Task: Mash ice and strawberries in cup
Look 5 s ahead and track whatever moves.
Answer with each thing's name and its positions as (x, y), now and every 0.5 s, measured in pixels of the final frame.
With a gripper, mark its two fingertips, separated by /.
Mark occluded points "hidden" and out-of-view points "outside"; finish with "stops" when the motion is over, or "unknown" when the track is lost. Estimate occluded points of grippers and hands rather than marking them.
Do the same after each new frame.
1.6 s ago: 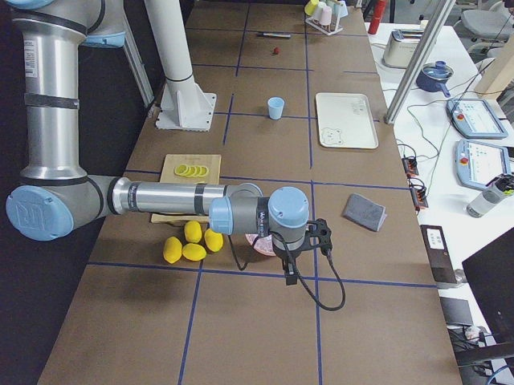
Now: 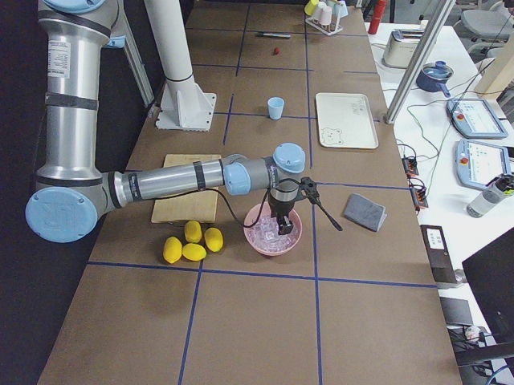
clear ice cube: (271, 237) (271, 237) (271, 237) (271, 237) (271, 237) (271, 237) (271, 237) (271, 237) (272, 232) (277, 217) (282, 198)
robot's right gripper: (274, 217)/(281, 233) (271, 220)/(277, 233) (269, 225)/(276, 238) (267, 226)/(274, 239) (265, 228)/(271, 241) (264, 231)/(270, 243) (264, 233)/(270, 244) (266, 232)/(271, 243) (267, 235)/(269, 240) (271, 229)/(274, 233) (279, 197)/(281, 201)

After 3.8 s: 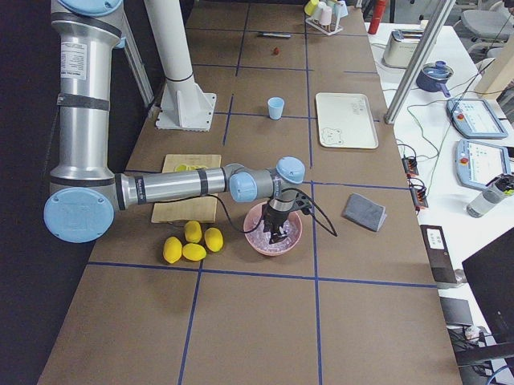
clear ice cube: (271, 237) (275, 222) (279, 208) (288, 175) (298, 137) (292, 124) (286, 111) (280, 98) (278, 99) hidden hidden
robot's right gripper: (265, 232)/(271, 243) (269, 232)/(271, 237) (275, 212)/(278, 217) (289, 170)/(291, 175) (292, 123)/(293, 127) (284, 99)/(284, 103) (280, 93)/(280, 97) (279, 95)/(279, 98) (277, 96)/(277, 99) (276, 96)/(276, 99) (277, 90)/(276, 101)

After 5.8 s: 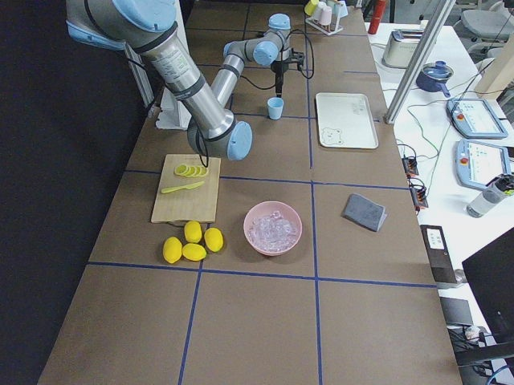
robot's right gripper: (279, 84)/(278, 97) (275, 92)/(274, 107) (268, 121)/(270, 138) (259, 161)/(264, 181) (259, 189)/(266, 209) (261, 203)/(267, 222) (267, 211)/(272, 227) (264, 216)/(269, 231) (261, 217)/(266, 230) stops

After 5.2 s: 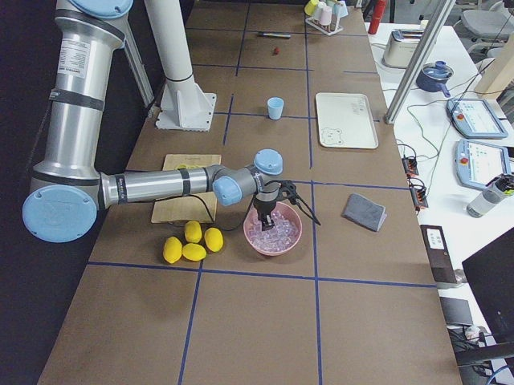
clear ice cube: (266, 227) (276, 191) (287, 154) (282, 122) (275, 100) (275, 97) (275, 98) (275, 99) hidden hidden hidden
robot's right gripper: (261, 222)/(263, 227) (265, 206)/(266, 211) (283, 162)/(285, 167) (281, 113)/(281, 117) (273, 94)/(273, 97) (275, 95)/(274, 97) (275, 95)/(275, 98) (275, 94)/(275, 99) (276, 91)/(274, 100) (276, 87)/(274, 99) (280, 83)/(279, 97)

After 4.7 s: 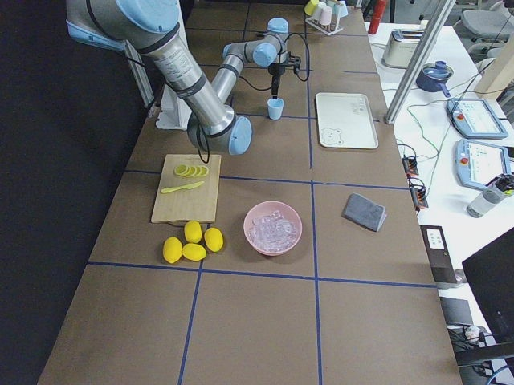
robot's right gripper: (276, 86)/(275, 98) (281, 86)/(280, 100) (284, 114)/(286, 131) (284, 149)/(288, 168) (285, 183)/(288, 204) (282, 208)/(284, 231) (282, 214)/(284, 236) (280, 217)/(282, 237) (280, 220)/(282, 235) stops

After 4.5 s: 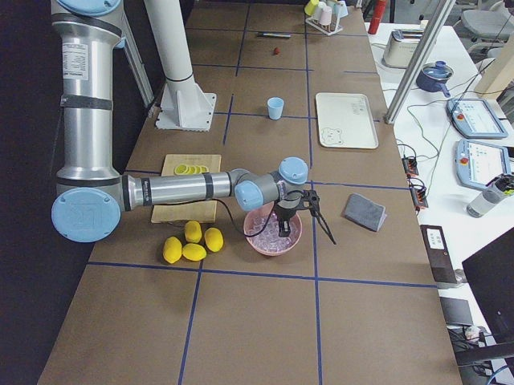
clear ice cube: (284, 234) (285, 230) (286, 225) (287, 202) (288, 156) (287, 118) (279, 105) (275, 100) (275, 100) (275, 100) hidden
robot's right gripper: (279, 221)/(281, 235) (279, 221)/(281, 235) (282, 226)/(282, 231) (284, 210)/(285, 215) (294, 165)/(295, 170) (287, 116)/(288, 120) (278, 98)/(277, 101) (276, 96)/(275, 99) (276, 96)/(276, 99) (276, 95)/(275, 100) (277, 91)/(275, 101)

